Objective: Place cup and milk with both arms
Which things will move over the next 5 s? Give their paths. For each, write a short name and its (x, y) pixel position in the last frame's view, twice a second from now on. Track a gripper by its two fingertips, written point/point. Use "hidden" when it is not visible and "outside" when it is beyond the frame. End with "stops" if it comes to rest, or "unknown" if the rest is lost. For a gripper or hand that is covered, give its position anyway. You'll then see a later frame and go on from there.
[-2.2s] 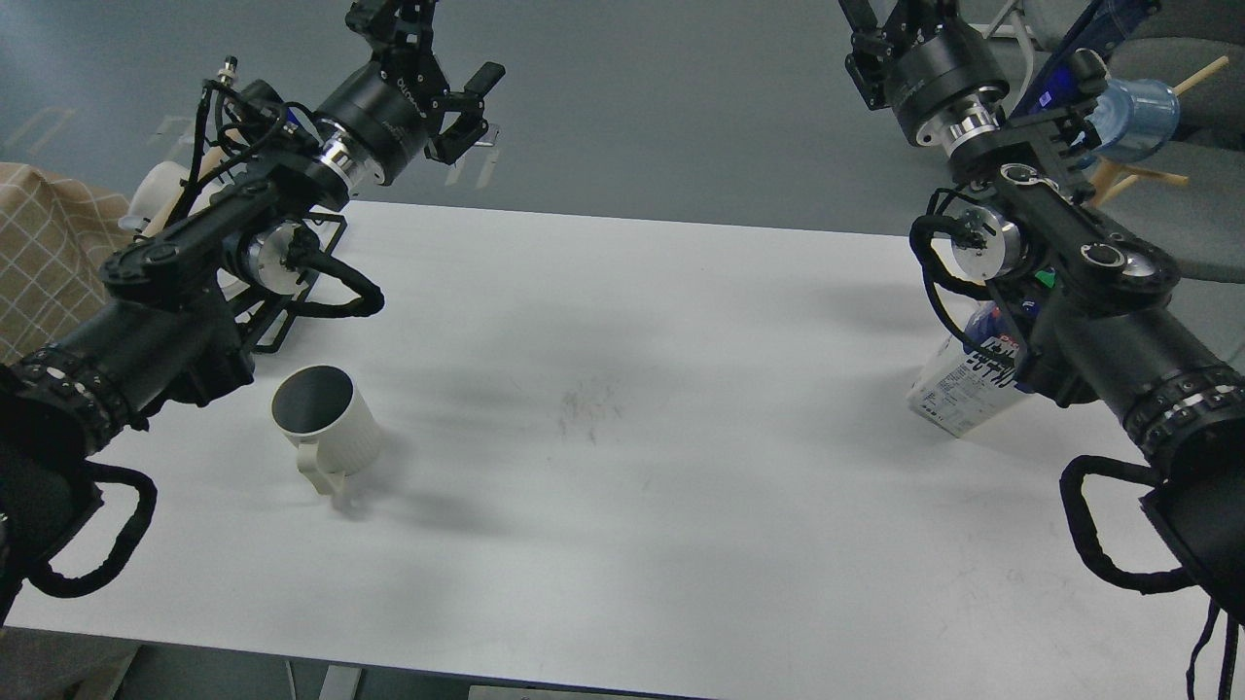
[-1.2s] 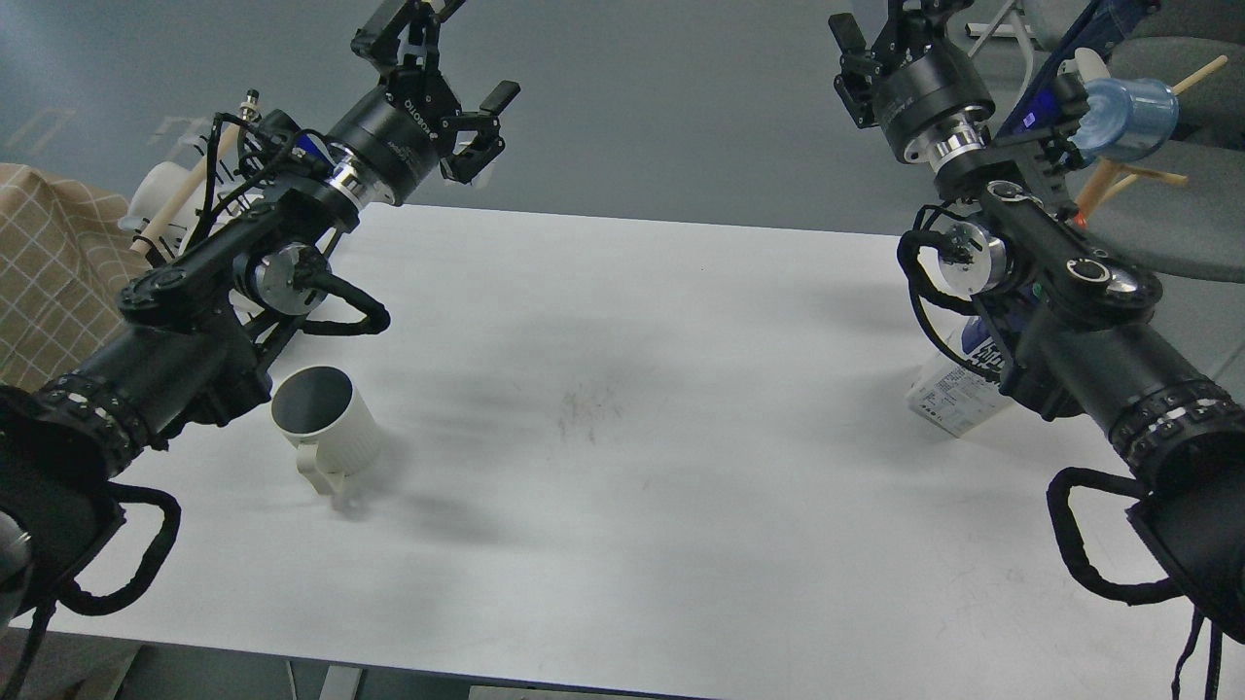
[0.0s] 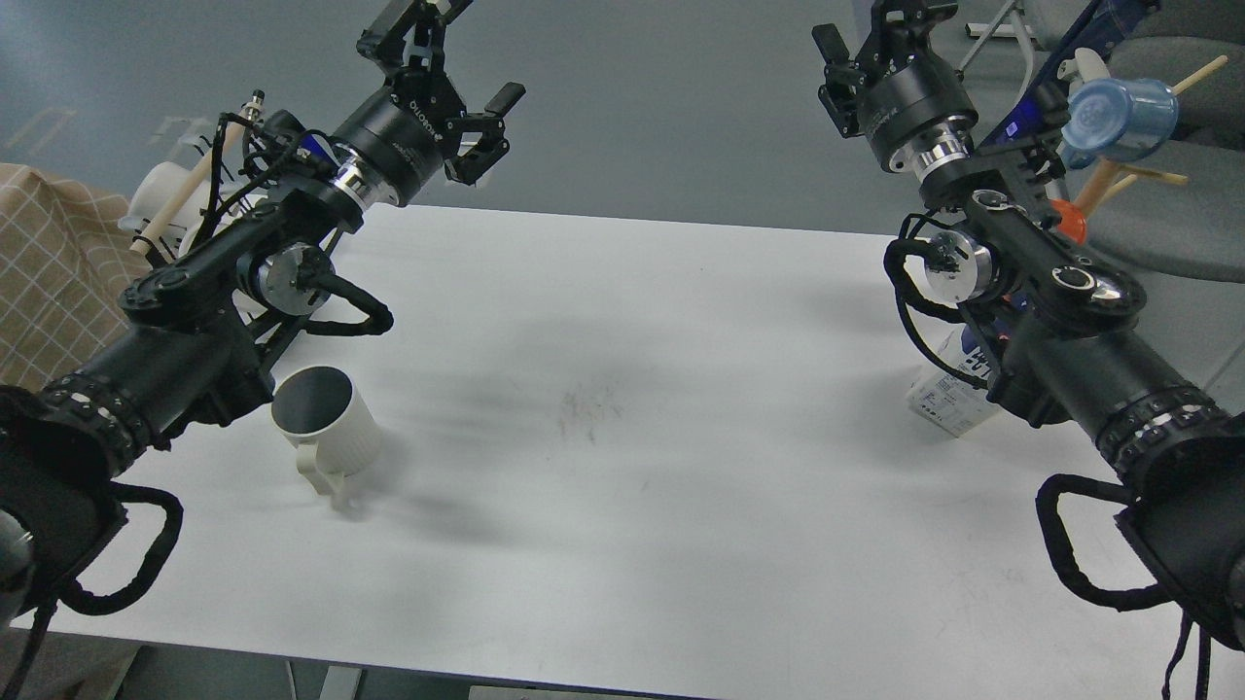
white mug with dark interior: (327, 426) (327, 426) (327, 426) (327, 426) (328, 426) (327, 427) (344, 390) (419, 283) (520, 337) (595, 376) (607, 379)
robot's left gripper: outside/(512, 84) (472, 47)/(448, 101) (343, 316)/(285, 289) (296, 391)/(234, 369) (304, 392)/(257, 379) (297, 402)/(275, 395) (289, 398)/(289, 398) (409, 226)/(409, 226) (579, 282)/(579, 282) (559, 337)/(559, 337) (585, 351)/(569, 339)
robot's right gripper: outside/(818, 26) outside/(816, 16) outside/(798, 23) outside/(794, 21) outside/(793, 23) outside/(794, 25) outside/(793, 31) outside outside outside outside

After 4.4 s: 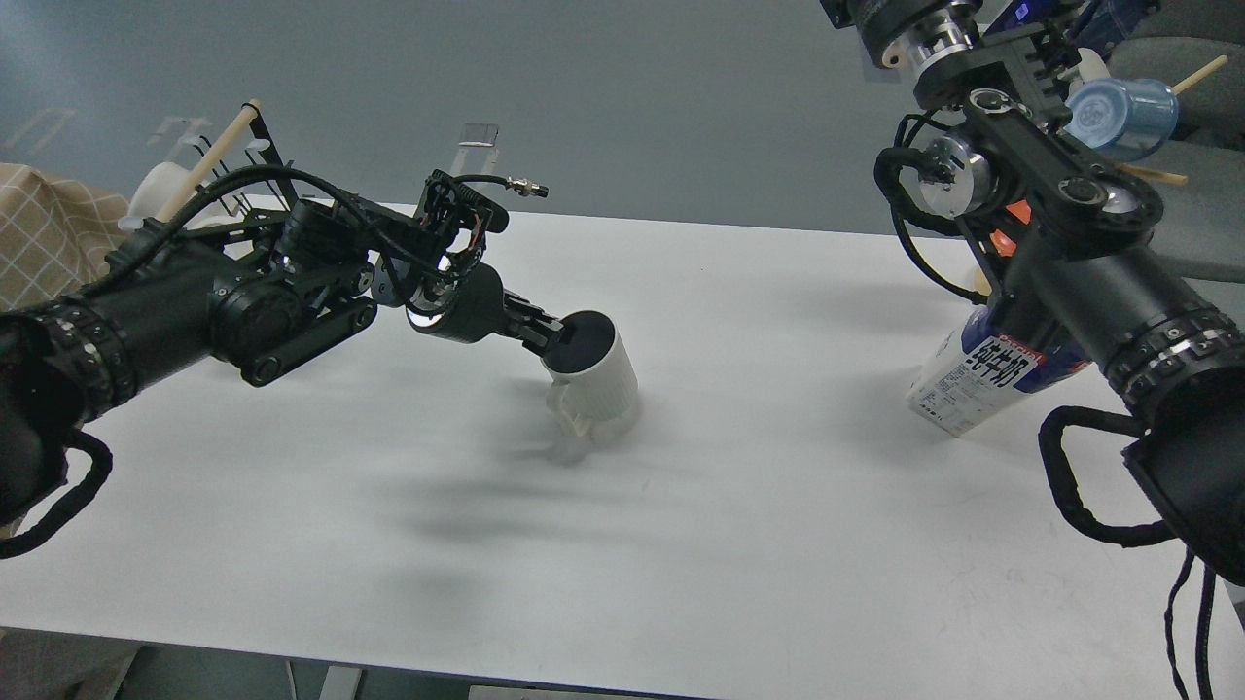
blue and white milk carton: (1002, 356) (1002, 356) (1002, 356) (1002, 356) (1002, 356) (1002, 356) (1002, 356) (1002, 356) (1002, 356) (996, 350) (900, 289)
robot's left gripper: (563, 335)/(563, 335) (568, 343)/(568, 343) (605, 360)/(561, 329) (620, 200)/(566, 185) outside outside outside outside stops
robot's right gripper: outside outside outside outside outside (1203, 212)/outside (1135, 360)/(1213, 339) (1068, 384)/(1138, 358) (1017, 352)/(1074, 329) (1015, 339)/(1015, 339) (938, 251)/(939, 251)

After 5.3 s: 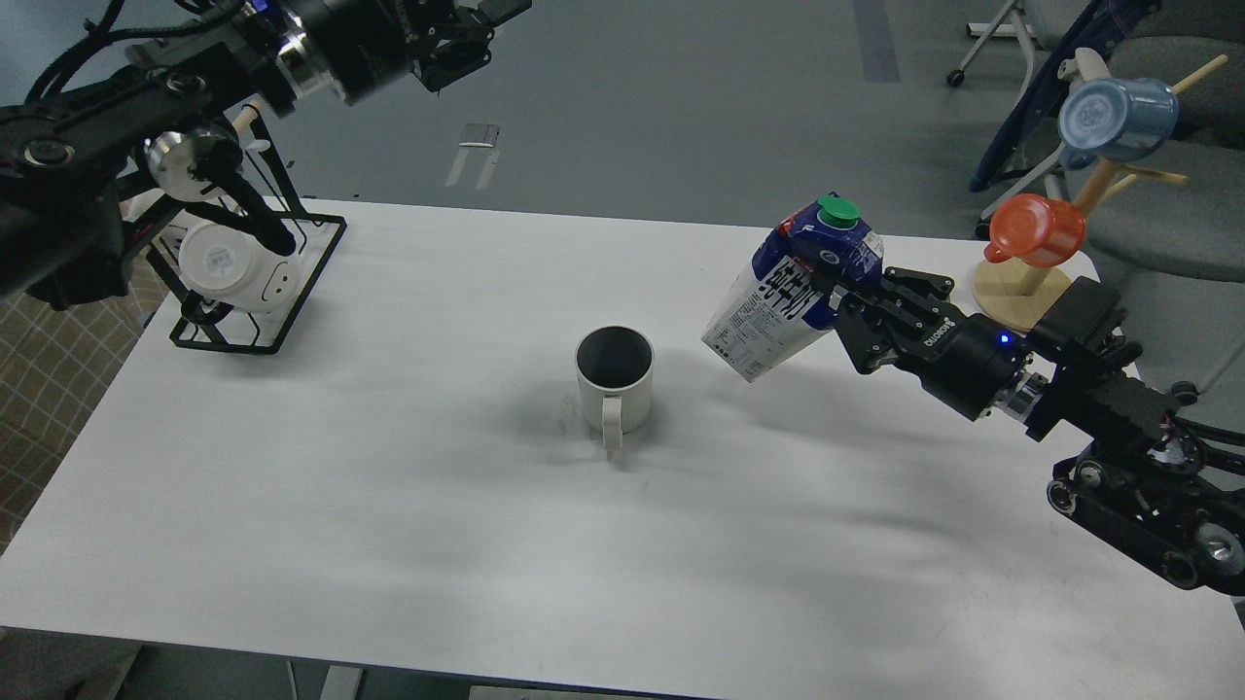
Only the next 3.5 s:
blue and white milk carton: (792, 292) (743, 317) (735, 319) (744, 327) (750, 335) stops
robot's right gripper: (825, 276)/(826, 275) (768, 309)/(770, 307) (743, 320)/(766, 302) (736, 330)/(771, 301) (777, 333)/(816, 301) (849, 346)/(888, 308) outside outside

